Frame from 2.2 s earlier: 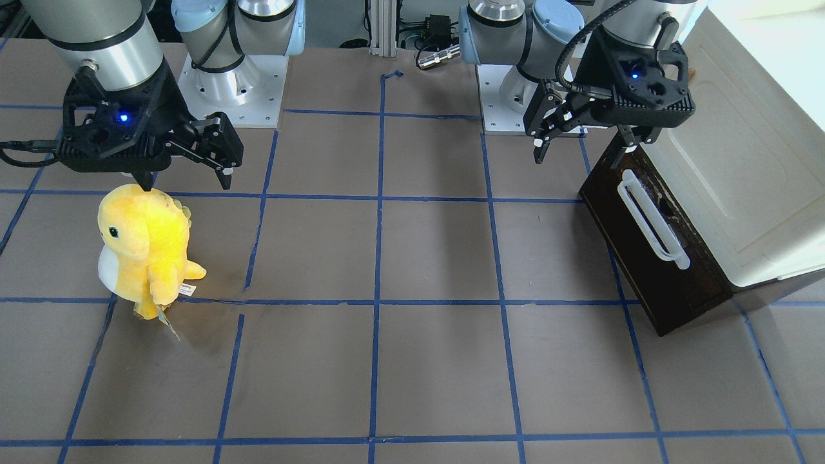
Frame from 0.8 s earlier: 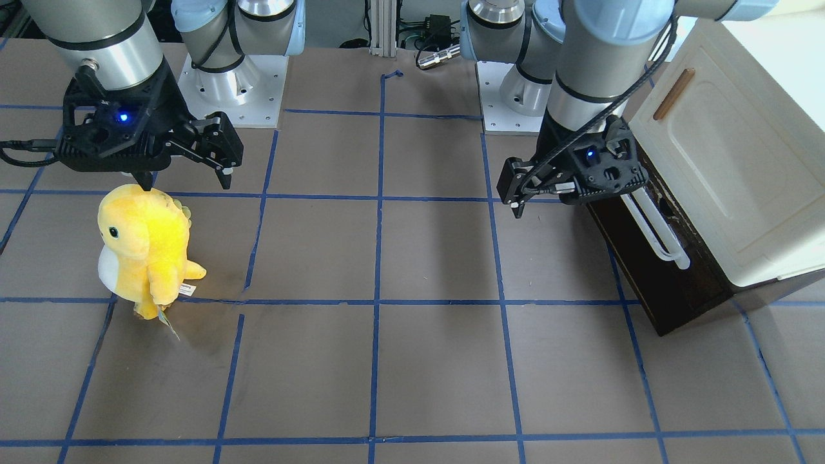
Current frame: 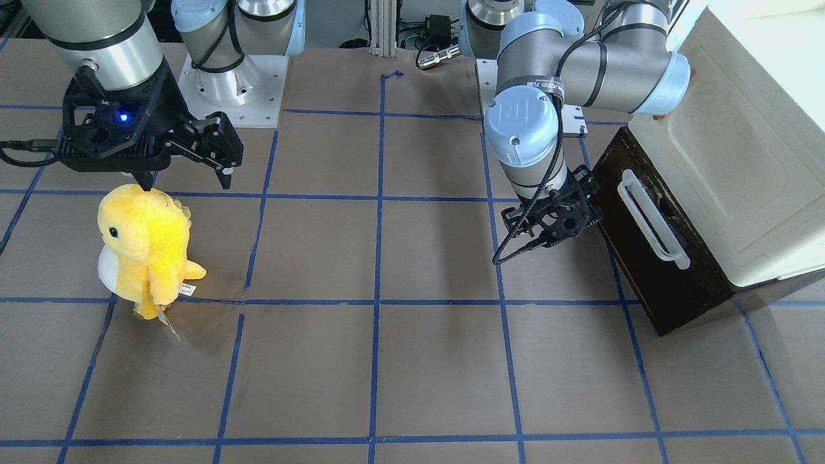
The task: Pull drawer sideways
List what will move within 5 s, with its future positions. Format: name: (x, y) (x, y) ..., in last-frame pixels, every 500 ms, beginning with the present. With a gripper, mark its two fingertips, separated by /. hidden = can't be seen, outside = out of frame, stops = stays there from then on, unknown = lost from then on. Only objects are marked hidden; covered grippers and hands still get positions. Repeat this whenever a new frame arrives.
robot's left gripper: (576, 207)/(531, 233) (615, 197)/(572, 225) (640, 201)/(599, 229) (652, 216)/(610, 242) (660, 220)/(618, 245) (662, 219)/(623, 242) (667, 218)/(633, 237) (664, 217)/(634, 235) (662, 218)/(635, 233) (658, 220)/(638, 231) (656, 220)/(638, 230)

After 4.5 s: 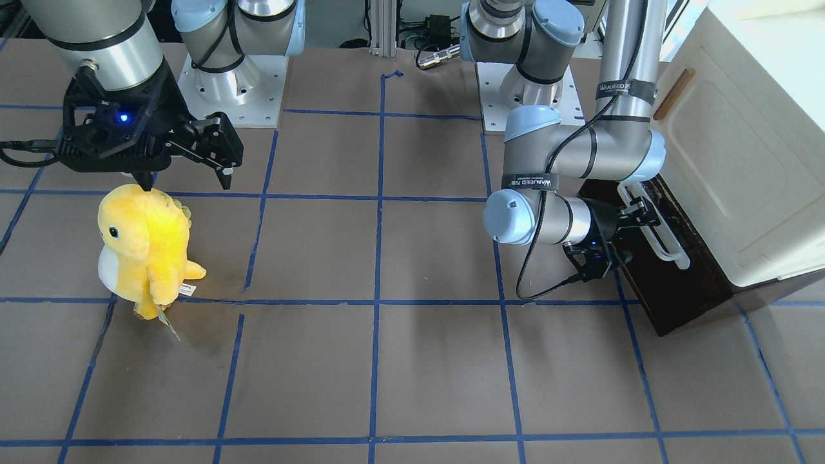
dark brown drawer with white handle: (690, 224) (690, 224) (690, 224) (689, 225) (689, 226) (688, 227) (686, 229) (680, 229) (672, 230) (663, 231) (655, 231)
robot's left gripper: (658, 220)/(638, 231) (656, 220)/(639, 230) (657, 220)/(640, 229) (654, 222)/(644, 228) (653, 223)/(645, 228) (650, 225)/(642, 229) (648, 230)/(640, 235) (642, 233)/(633, 237) (633, 234)/(624, 238) (619, 235)/(611, 239) (606, 237)/(598, 241)

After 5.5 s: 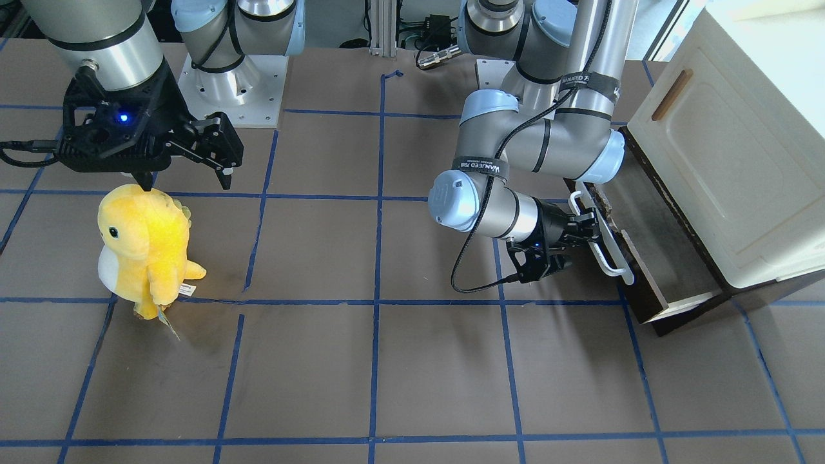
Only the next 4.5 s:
robot's left gripper: (601, 239)/(592, 243) (597, 240)/(588, 244) (595, 241)/(586, 244) (592, 241)/(583, 244) (597, 237)/(579, 245) (600, 234)/(565, 249) (570, 216)/(517, 232) (551, 185)/(489, 191) (577, 169)/(513, 169) (589, 165)/(525, 165)

